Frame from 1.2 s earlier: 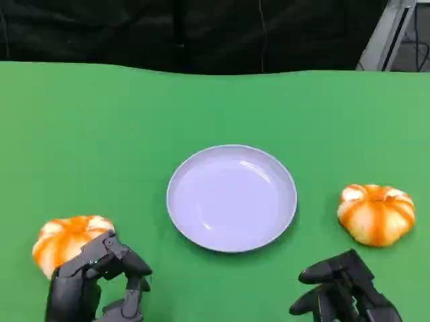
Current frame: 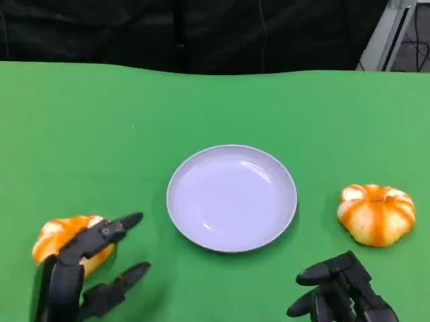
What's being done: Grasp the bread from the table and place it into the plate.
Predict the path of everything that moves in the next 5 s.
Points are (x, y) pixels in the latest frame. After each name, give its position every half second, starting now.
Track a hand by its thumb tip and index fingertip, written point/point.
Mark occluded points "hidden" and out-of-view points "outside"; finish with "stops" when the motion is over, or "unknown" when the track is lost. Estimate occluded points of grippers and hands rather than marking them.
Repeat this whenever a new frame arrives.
orange-striped bread bun: (74, 246) (74, 243) (75, 240) (78, 237) (105, 215) (165, 178) (215, 175) (230, 193) stops
left robot hand: (149, 264)/(142, 215) (127, 260)/(124, 215) (104, 256)/(106, 216) (95, 254)/(96, 219) (121, 239)/(118, 207) (175, 207)/(176, 175) (215, 204)/(223, 159) (218, 220)/(234, 144) (205, 235)/(208, 152) (167, 247)/(172, 192) (141, 255)/(155, 233)
right robot hand: (318, 292)/(296, 280) (317, 291)/(295, 279) (315, 290)/(293, 278) (314, 289)/(292, 277) (314, 288)/(291, 276) (314, 288)/(291, 276) (312, 289)/(289, 277) (310, 291)/(288, 279) (311, 291)/(288, 279) (311, 293)/(288, 281) (314, 293)/(291, 281)

